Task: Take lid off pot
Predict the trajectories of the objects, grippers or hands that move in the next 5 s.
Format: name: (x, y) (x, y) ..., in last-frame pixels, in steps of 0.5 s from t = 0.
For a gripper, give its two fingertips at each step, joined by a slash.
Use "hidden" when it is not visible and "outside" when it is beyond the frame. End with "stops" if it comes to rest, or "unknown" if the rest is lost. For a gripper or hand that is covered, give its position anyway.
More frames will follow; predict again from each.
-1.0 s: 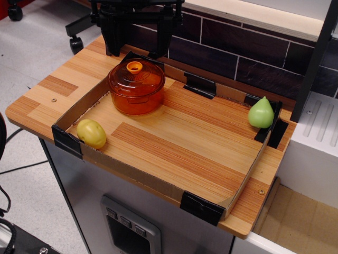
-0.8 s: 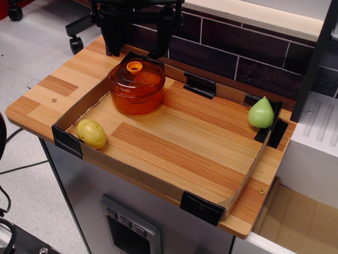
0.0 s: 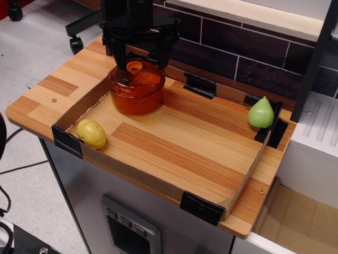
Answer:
orange transparent pot lid: (137, 77) (137, 77) (139, 76) (137, 65) (153, 77) (179, 108) (187, 124) (191, 129) stops
black robot gripper: (122, 69)/(162, 68) (123, 75)/(158, 74) (128, 72)/(148, 71) (126, 60)/(147, 59) (141, 72)/(163, 71) (169, 104)/(191, 104) (180, 121)/(200, 121) (168, 110)/(206, 109) (150, 63)/(192, 61) (146, 63)/(188, 61) (145, 62)/(187, 60)

